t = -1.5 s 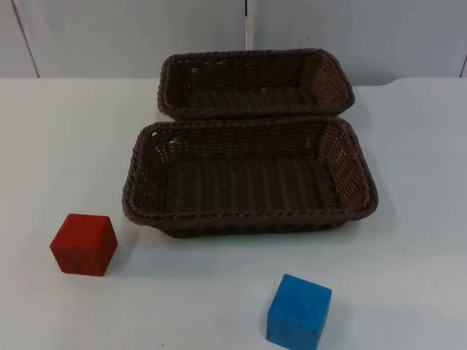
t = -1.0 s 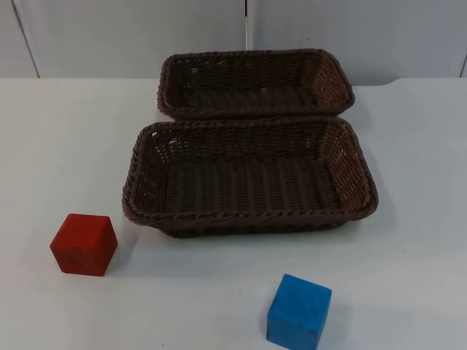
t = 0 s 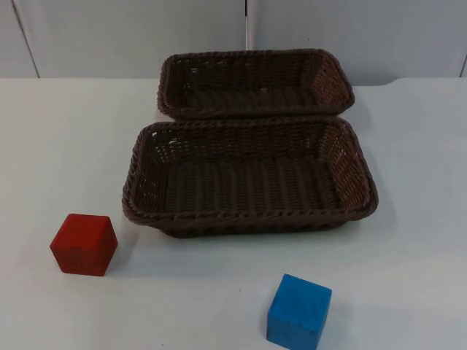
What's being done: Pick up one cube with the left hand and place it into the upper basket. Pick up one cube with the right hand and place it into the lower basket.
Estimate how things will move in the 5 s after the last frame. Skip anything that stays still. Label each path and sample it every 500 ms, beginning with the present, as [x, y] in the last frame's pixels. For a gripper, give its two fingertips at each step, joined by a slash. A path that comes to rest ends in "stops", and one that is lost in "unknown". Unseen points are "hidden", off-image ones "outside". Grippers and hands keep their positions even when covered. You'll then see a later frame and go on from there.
robot's left gripper: outside outside outside outside outside/[39, 142] [32, 159]/[105, 176] [44, 200]/[112, 217] [50, 221]/[114, 242] [56, 228]/[116, 250] [57, 241]/[117, 263] [58, 238]/[117, 260]

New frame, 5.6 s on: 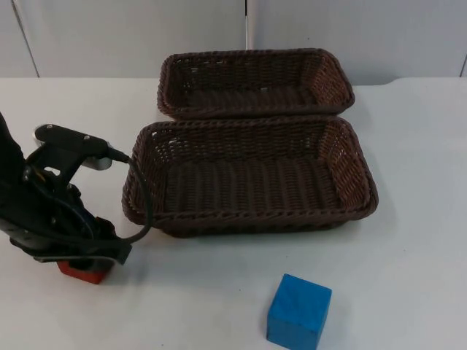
red cube: [87, 253] [83, 226] [75, 138] [67, 102] [69, 90] [85, 58] [124, 7] [172, 11] [218, 40] [230, 72] [229, 89]
robot's left gripper: [70, 252]/[103, 264] [65, 226]/[99, 237] [44, 125]/[84, 135] [35, 102]/[77, 112] [35, 102]/[77, 112] [50, 49]/[92, 57] outside/[148, 0] [159, 7]/[189, 10] [210, 27]/[237, 30] [219, 63]/[244, 68] [218, 82]/[243, 87]

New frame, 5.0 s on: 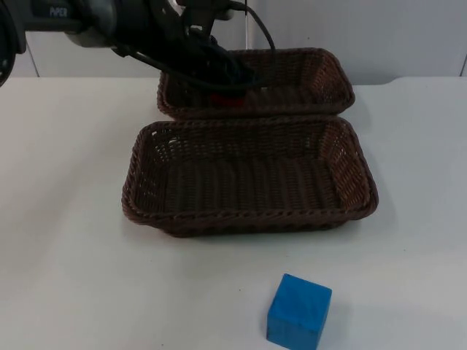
red cube: [229, 89] [240, 94] stops
robot's left gripper: [218, 82]/[243, 87] [213, 77]/[255, 82] outside outside outside outside outside outside outside outside outside

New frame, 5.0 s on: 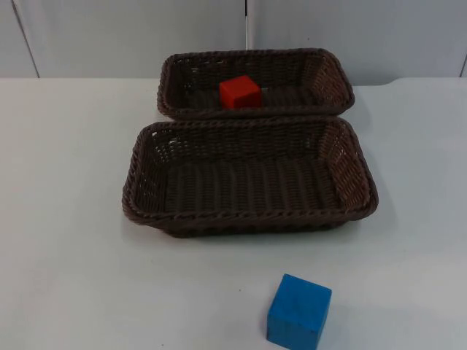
robot's right gripper: outside outside outside outside outside outside outside outside outside outside/[457, 274] [344, 340]/[396, 268]

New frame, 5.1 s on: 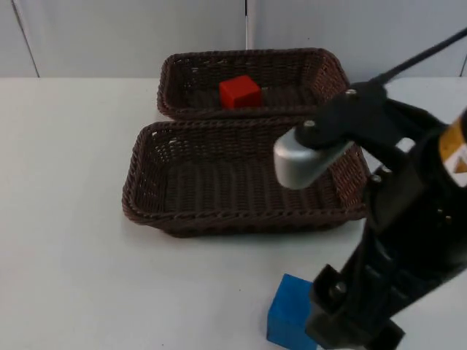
blue cube: [298, 313] [298, 313] [298, 313] [301, 281] [303, 242] [311, 199] [319, 169] [319, 169] [317, 167] [301, 159] [263, 160]
robot's right gripper: [326, 329]/[377, 258] [287, 331]/[324, 259] outside/[305, 288] outside/[305, 302] [288, 318]/[305, 280] [313, 201]/[338, 164] [316, 195]/[342, 157] [316, 195]/[342, 157] [315, 194]/[340, 156] [305, 168]/[333, 141] [249, 175]/[274, 153]

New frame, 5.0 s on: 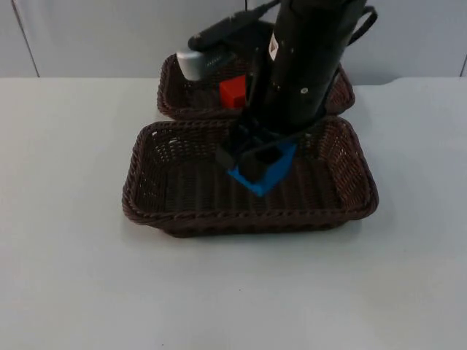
blue cube: [263, 160] [263, 172] [258, 176] stops
robot's right gripper: [249, 175]/[274, 153] [252, 185]/[276, 167] [240, 196]/[274, 174] [243, 144]/[284, 119] [263, 31]/[315, 9] [313, 3]/outside outside outside outside outside outside

